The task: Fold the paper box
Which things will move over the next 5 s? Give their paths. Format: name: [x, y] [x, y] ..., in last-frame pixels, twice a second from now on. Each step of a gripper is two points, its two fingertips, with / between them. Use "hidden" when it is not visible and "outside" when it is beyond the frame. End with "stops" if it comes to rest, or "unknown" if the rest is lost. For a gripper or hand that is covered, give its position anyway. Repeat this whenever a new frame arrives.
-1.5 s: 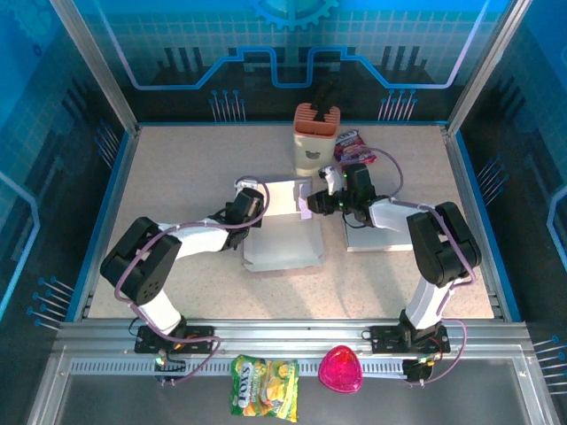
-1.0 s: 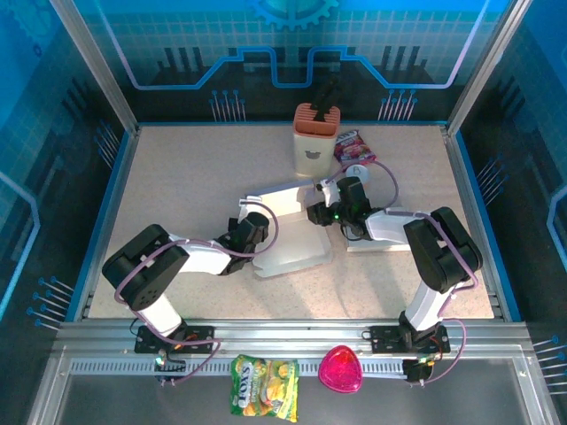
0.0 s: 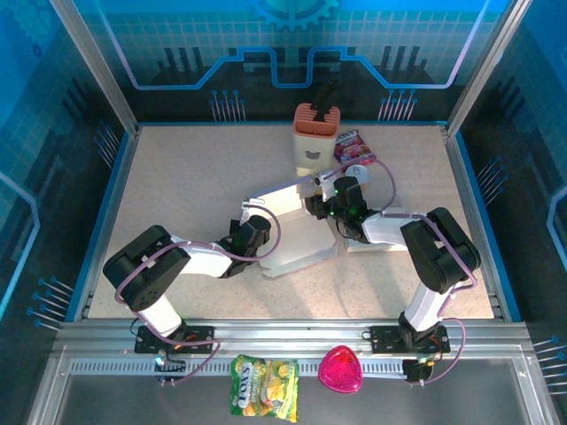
robot's left gripper: [251, 215]/[251, 215] [251, 215]/[251, 215] [249, 215]/[250, 215] [250, 215]/[250, 215] [252, 213]/[252, 213] [254, 215]/[254, 215] [254, 215]/[255, 215] [255, 216]/[255, 216] [258, 216]/[258, 216] stops
robot's right gripper: [307, 198]/[315, 195] [309, 196]/[315, 194] [311, 194]/[312, 194] [308, 192]/[314, 191] [315, 190]/[315, 190] [321, 199]/[321, 199] [321, 199]/[322, 199] [322, 200]/[323, 200] [323, 203]/[332, 203] [324, 199]/[325, 199] [326, 202]/[327, 202]

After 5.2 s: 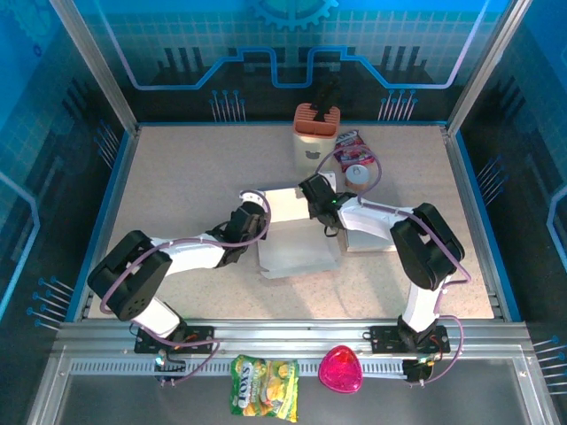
lavender paper box: [296, 229] [294, 229] [291, 227] [290, 226] [289, 225] [288, 225] [287, 225] stops
robot's left gripper: [254, 212]/[261, 214] [256, 210]/[261, 212] [258, 208]/[258, 208] [256, 208]/[256, 208] [254, 208]/[255, 208] [249, 210]/[257, 210] [250, 207]/[258, 207] [250, 208]/[251, 208] [248, 202]/[261, 202] [249, 201]/[255, 201] [248, 202]/[250, 202]

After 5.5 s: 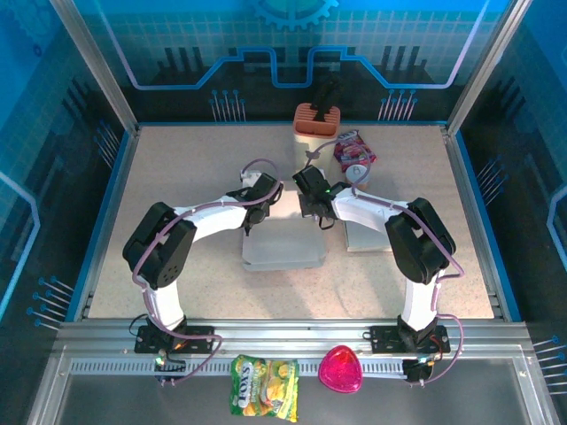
lavender paper box: [283, 223] [283, 222] [279, 220] [283, 221] [283, 227] [283, 232] [283, 236] [282, 236] [275, 238] [268, 241] [274, 239]
robot's left gripper: [248, 201]/[248, 201] [244, 202]/[263, 201] [230, 204]/[247, 200] [221, 232]/[235, 230] [222, 259]/[232, 257] [231, 254]/[241, 251] [237, 252]/[244, 249] [242, 245]/[246, 242] [242, 244]/[245, 242] [243, 243]/[247, 241] [247, 239]/[251, 237]
robot's right gripper: [315, 203]/[316, 203] [316, 202]/[317, 202] [319, 213]/[320, 213] [323, 243]/[323, 244] [312, 263]/[313, 264] [300, 233]/[317, 251] [330, 212]/[330, 212] [315, 216]/[315, 216] [305, 228]/[305, 228] [300, 231]/[301, 231] [302, 236]/[307, 237]

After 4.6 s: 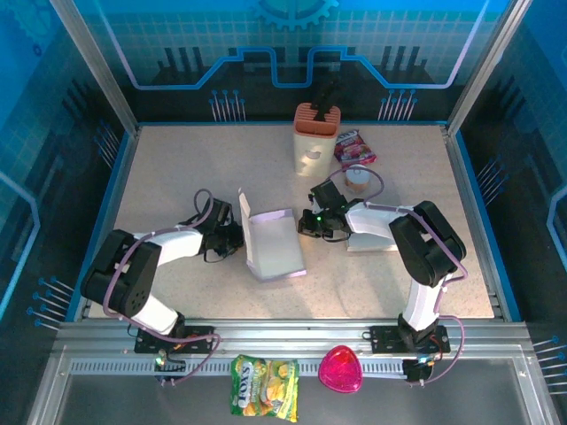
lavender paper box: [269, 241] [276, 239] [265, 226] [264, 223] [263, 221] [262, 221] [261, 221] [265, 219] [275, 211] [281, 212] [282, 219]
robot's left gripper: [244, 243]/[247, 240] [250, 235]/[254, 233] [271, 195]/[279, 191] [226, 176]/[240, 171] [211, 232]/[230, 228] [215, 224]/[228, 222] [219, 217]/[220, 217] [222, 210]/[223, 210] [237, 196]/[238, 196] [245, 200]/[245, 200] [249, 205]/[249, 205]
robot's right gripper: [300, 231]/[301, 231] [302, 238]/[307, 240] [295, 243]/[303, 247] [302, 198]/[314, 192] [286, 195]/[296, 181] [281, 192]/[286, 184] [283, 187]/[283, 186] [290, 188]/[291, 188] [302, 183]/[303, 183] [306, 186]/[307, 186] [313, 200]/[313, 200]

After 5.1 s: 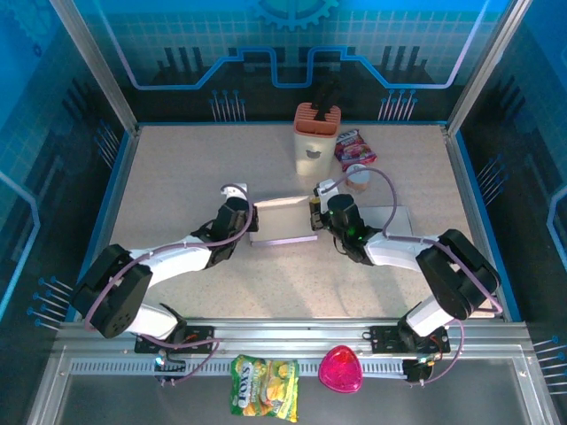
lavender paper box: [282, 220] [289, 229] [290, 235] [292, 233] [295, 233] [294, 231] [294, 230] [289, 228] stops
robot's left gripper: [249, 206]/[250, 206] [255, 214]/[256, 214] [259, 218]/[259, 218] [256, 219]/[257, 219] [256, 221]/[256, 221] [255, 222]/[255, 222] [257, 223]/[257, 223] [256, 232]/[264, 232] [256, 244]/[274, 244] [245, 252]/[265, 249] [249, 240]/[264, 235]
robot's right gripper: [313, 202]/[314, 202] [308, 219]/[322, 214] [305, 234]/[326, 233] [313, 245]/[335, 246] [323, 219]/[341, 228] [321, 189]/[335, 198] [315, 205]/[325, 210] [315, 219]/[325, 221] [315, 225]/[326, 228] [316, 227]/[329, 229] [316, 228]/[331, 230]

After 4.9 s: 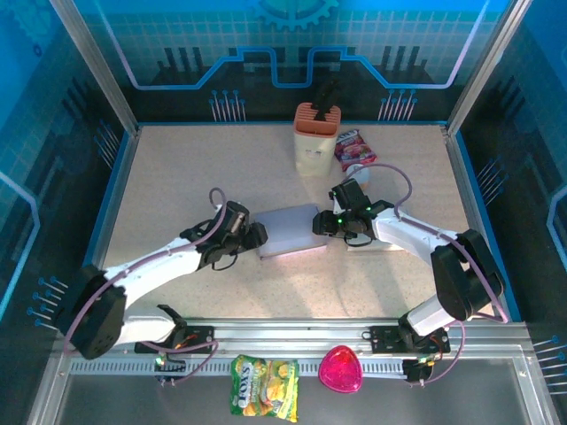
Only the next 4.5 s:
lavender paper box: [288, 231] [291, 230] [291, 232] [291, 231] [287, 226] [282, 221] [279, 218] [280, 219] [292, 220] [299, 220]
robot's left gripper: [247, 239]/[262, 234] [256, 238]/[265, 235] [257, 240]/[264, 238] [258, 239]/[261, 238] [254, 237]/[254, 237] [250, 235]/[251, 235] [250, 234]/[250, 233] [249, 233]/[251, 232] [258, 231]/[272, 237] [272, 233]/[285, 256]
robot's right gripper: [317, 228]/[331, 230] [319, 237]/[336, 239] [322, 237]/[340, 241] [316, 230]/[332, 235] [312, 228]/[328, 233] [300, 213]/[310, 219] [288, 214]/[297, 220] [288, 218]/[297, 221] [302, 224]/[306, 229] [310, 219]/[313, 226]

